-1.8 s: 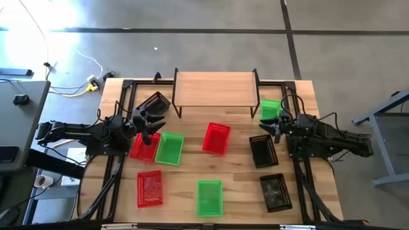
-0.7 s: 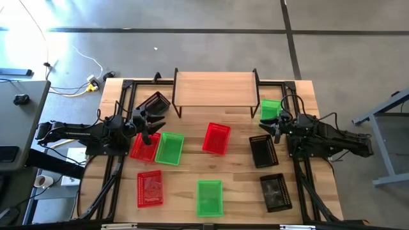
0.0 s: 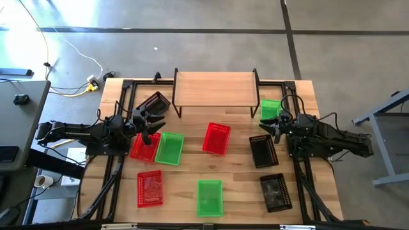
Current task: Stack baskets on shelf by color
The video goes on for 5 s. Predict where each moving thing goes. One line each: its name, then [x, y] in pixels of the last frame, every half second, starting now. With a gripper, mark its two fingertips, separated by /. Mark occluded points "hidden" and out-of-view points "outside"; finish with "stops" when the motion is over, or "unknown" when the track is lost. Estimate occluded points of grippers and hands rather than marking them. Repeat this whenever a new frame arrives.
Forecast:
green plastic basket: [170, 148] [170, 148] [170, 148] [170, 148] [170, 148] [170, 148] [170, 148] [170, 148] [170, 148] [170, 148] [176, 141]
robot's left gripper: [165, 118]/[166, 123] [165, 118]/[166, 123] [165, 116]/[165, 119] [165, 117]/[165, 119] [162, 112]/[161, 116] [169, 123]/[168, 129] [170, 147]/[169, 153] [171, 158]/[170, 165] [168, 160]/[167, 167] [167, 160]/[167, 165] [176, 164]/[176, 164]

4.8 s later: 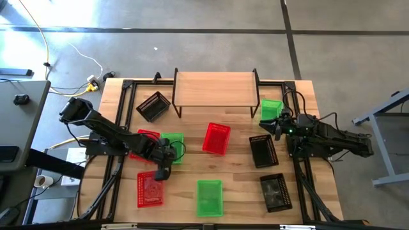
green plastic basket: [171, 148] [185, 130] [195, 108] [191, 75] [191, 83] [189, 86] stops
robot's left gripper: [171, 164]/[171, 164] [188, 155]/[188, 156] [196, 119]/[196, 120] [190, 90]/[190, 90] [190, 100]/[190, 100] [188, 100]/[188, 100] [188, 99]/[188, 100] [188, 99]/[188, 100] [188, 99]/[188, 101] [187, 96]/[188, 104] [184, 92]/[185, 101]

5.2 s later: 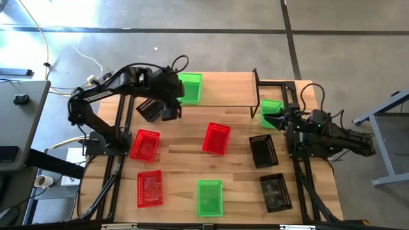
red plastic basket: [217, 139] [217, 139] [217, 139] [217, 139] [217, 139] [217, 139] [216, 139] [214, 140] [214, 135] [218, 105] [222, 75]
robot's left gripper: [180, 94]/[181, 103] [175, 107]/[176, 116] [173, 119]/[174, 127] [174, 121]/[175, 129] [174, 121]/[175, 129] [174, 121]/[175, 129] [174, 121]/[175, 129] [174, 121]/[175, 129] [174, 121]/[175, 129] [173, 114]/[175, 123] [171, 106]/[174, 114]
robot's right gripper: [264, 117]/[263, 115] [257, 110]/[257, 106] [238, 125]/[239, 120] [227, 144]/[226, 139] [217, 157]/[216, 149] [215, 160]/[215, 152] [215, 157]/[215, 154] [215, 155]/[215, 155] [217, 143]/[217, 143] [226, 109]/[226, 109] [223, 93]/[223, 93]

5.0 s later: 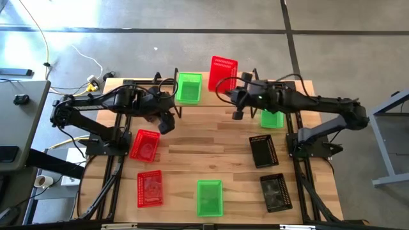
red plastic basket: [222, 75] [216, 84] stops
robot's left gripper: [171, 106]/[174, 114] [170, 104]/[174, 111] [170, 102]/[174, 109] [170, 103]/[174, 110] [169, 101]/[174, 108] [150, 92]/[156, 97] [140, 84]/[147, 86] [142, 87]/[149, 89] [143, 93]/[149, 95] [141, 103]/[148, 106] [147, 116]/[152, 120]
robot's right gripper: [223, 93]/[223, 93] [218, 99]/[218, 99] [219, 101]/[219, 101] [220, 101]/[220, 101] [220, 101]/[221, 96] [221, 97]/[222, 90] stops

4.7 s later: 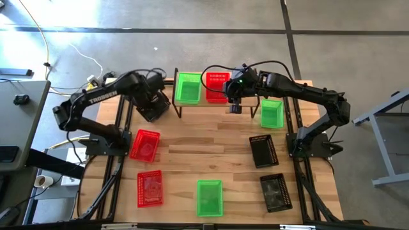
black plastic basket: [153, 107] [153, 107] [153, 107] [153, 107] [154, 107] [153, 111] [152, 114] [156, 110] [159, 115] [160, 126] [160, 133]
robot's left gripper: [146, 109]/[152, 113] [145, 116]/[151, 121] [147, 120]/[152, 125] [148, 120]/[152, 126] [148, 122]/[150, 125] [146, 125]/[146, 125] [138, 125]/[138, 126] [141, 119]/[141, 119] [145, 117]/[145, 117] [146, 126]/[146, 126] [144, 134]/[144, 134]
robot's right gripper: [222, 96]/[223, 90] [222, 96]/[223, 90] [223, 94]/[224, 88] [222, 94]/[224, 87] [222, 94]/[224, 87] [222, 94]/[224, 88] [222, 95]/[224, 89] [219, 103]/[221, 97] [217, 113]/[219, 106] [216, 115]/[218, 108] [206, 126]/[207, 119]

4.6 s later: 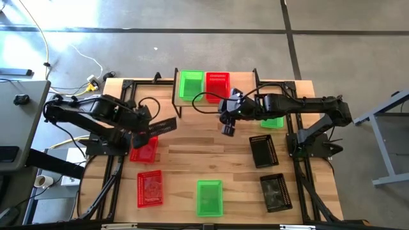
black plastic basket: [160, 128] [160, 134] [160, 141] [161, 144] [162, 144] [162, 144] [163, 144] [165, 143] [167, 140] [167, 138] [180, 137]
robot's left gripper: [146, 128]/[146, 128] [144, 136]/[144, 136] [145, 141]/[145, 141] [147, 143]/[147, 143] [148, 143]/[148, 143] [148, 143]/[148, 143] [149, 142]/[149, 142] [151, 142]/[151, 142] [152, 141]/[152, 141] [152, 140]/[152, 143] [152, 135]/[153, 143]
robot's right gripper: [216, 117]/[218, 110] [202, 125]/[202, 118] [184, 127]/[183, 120] [178, 134]/[176, 127] [175, 141]/[174, 134] [172, 144]/[170, 138] [172, 142]/[170, 136] [173, 143]/[172, 137] [174, 143]/[174, 143] [175, 145]/[175, 145] [187, 146]/[187, 146]

